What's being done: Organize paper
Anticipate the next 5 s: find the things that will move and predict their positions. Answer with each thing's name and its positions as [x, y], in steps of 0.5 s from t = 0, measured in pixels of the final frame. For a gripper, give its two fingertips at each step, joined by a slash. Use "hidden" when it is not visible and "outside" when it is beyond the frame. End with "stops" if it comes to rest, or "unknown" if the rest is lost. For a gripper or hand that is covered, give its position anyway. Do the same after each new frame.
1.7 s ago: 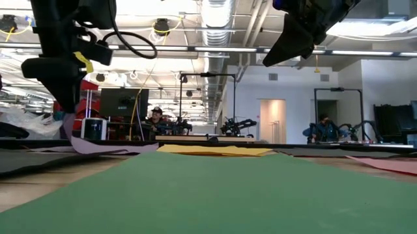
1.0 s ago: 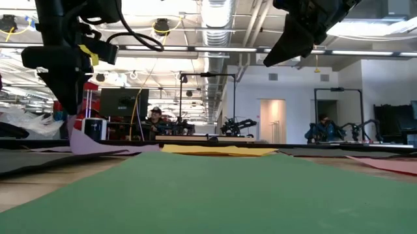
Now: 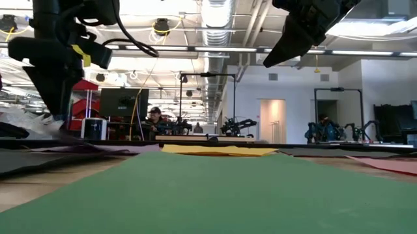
purple paper sheet: [94, 146] [92, 147] [91, 148] [91, 148] [84, 149] [79, 149] [77, 149] [79, 149] stops
robot's left gripper: [63, 112]/[57, 113] [73, 112]/[67, 113] [83, 122]/[83, 122] [85, 145]/[85, 145] [70, 152]/[70, 152] [61, 130]/[61, 130] [24, 149]/[24, 149] [20, 143]/[20, 143] [17, 145]/[17, 145] [26, 144]/[26, 144] [24, 150]/[24, 150]
robot's right gripper: [265, 64]/[265, 64] [265, 64]/[265, 64] [270, 68]/[270, 68] [271, 69]/[271, 69] [271, 69]/[271, 69] [272, 70]/[272, 70] stops

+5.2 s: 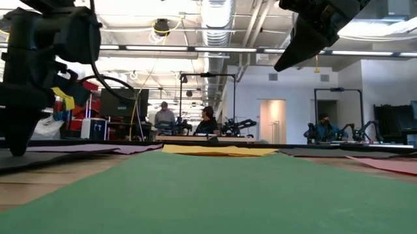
robot's left gripper: [18, 155]/[18, 155] [7, 144]/[7, 144] [34, 152]/[34, 152] [33, 145]/[33, 145] [89, 136]/[89, 136] [154, 128]/[154, 128] [162, 152]/[162, 152] [158, 143]/[158, 143] [154, 142]/[154, 142] [149, 144]/[149, 144] [147, 144]/[147, 144]

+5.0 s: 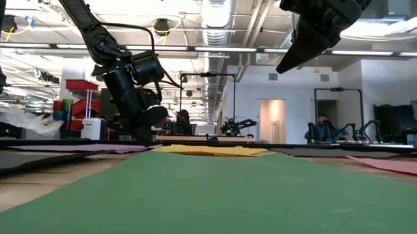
yellow paper sheet: [211, 150] [211, 150] [211, 150] [207, 150] [193, 150] [204, 150] [214, 150] stops
robot's left gripper: [147, 144]/[147, 144] [151, 142]/[151, 142] [156, 147]/[156, 147] [153, 149]/[153, 149] [148, 149]/[148, 149] [154, 146]/[154, 146] [167, 139]/[167, 139] [142, 129]/[142, 129] [159, 125]/[159, 125] [184, 103]/[184, 103] [173, 119]/[173, 119]
robot's right gripper: [278, 71]/[278, 71] [278, 71]/[278, 71] [278, 71]/[278, 71] [279, 72]/[279, 72] [279, 72]/[279, 72] [279, 72]/[279, 72] [279, 72]/[279, 72] [279, 72]/[279, 72] [292, 97]/[292, 97] [300, 127]/[300, 127] [303, 157]/[302, 148]

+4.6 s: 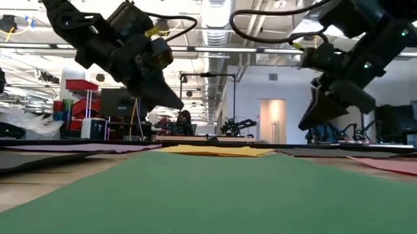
black paper sheet: [336, 153] [336, 153] [336, 153] [336, 153] [336, 153] [336, 151] [334, 147] [337, 137] [355, 125] [333, 122] [320, 118]
pink paper sheet: [395, 165] [395, 165] [395, 165] [395, 165] [395, 165] [395, 165] [391, 166] [383, 168] stops
robot's left gripper: [181, 107]/[181, 107] [173, 119]/[173, 119] [171, 121]/[171, 121] [170, 122]/[170, 122] [167, 124]/[167, 124] [166, 126]/[166, 126] [166, 127]/[166, 127] [165, 126]/[165, 126] [164, 125]/[164, 125] [196, 69]/[196, 69] [220, 31]/[218, 30]
robot's right gripper: [300, 128]/[300, 127] [302, 159]/[301, 150] [301, 157]/[300, 152] [301, 138]/[301, 138] [305, 157]/[303, 151] [307, 160]/[306, 156] [305, 146]/[305, 146] [308, 106]/[308, 106] [366, 78]/[366, 78] [312, 67]/[312, 67] [298, 60]/[298, 60]

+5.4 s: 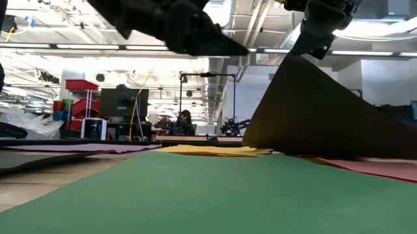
black paper sheet: [313, 116] [312, 115] [310, 114] [309, 114] [311, 112] [300, 114] [246, 125] [169, 133] [101, 141] [71, 145] [48, 152]
robot's left gripper: [248, 53]/[246, 53] [267, 59]/[267, 60] [272, 54]/[271, 54] [280, 60]/[280, 60] [277, 66]/[277, 67] [272, 75]/[272, 75] [232, 67]/[232, 67] [137, 18]/[137, 18] [51, 68]/[51, 68] [34, 80]/[34, 80] outside
robot's right gripper: [293, 54]/[293, 54] [294, 52]/[294, 52] [292, 48]/[292, 48] [290, 45]/[290, 45] [289, 45]/[289, 45] [283, 37]/[283, 37] [289, 10]/[286, 19] [290, 2]/[288, 11] stops

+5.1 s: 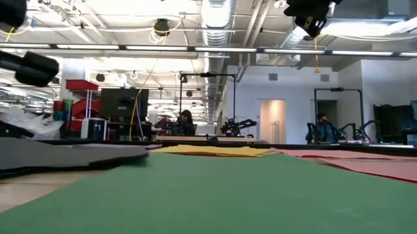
black paper sheet: [46, 153] [30, 153] [20, 153] [12, 153] stops
robot's left gripper: outside outside outside outside outside outside outside [92, 125]/[92, 125] [98, 137]/[98, 137] [101, 137]/[101, 137] [96, 141]/[96, 141]

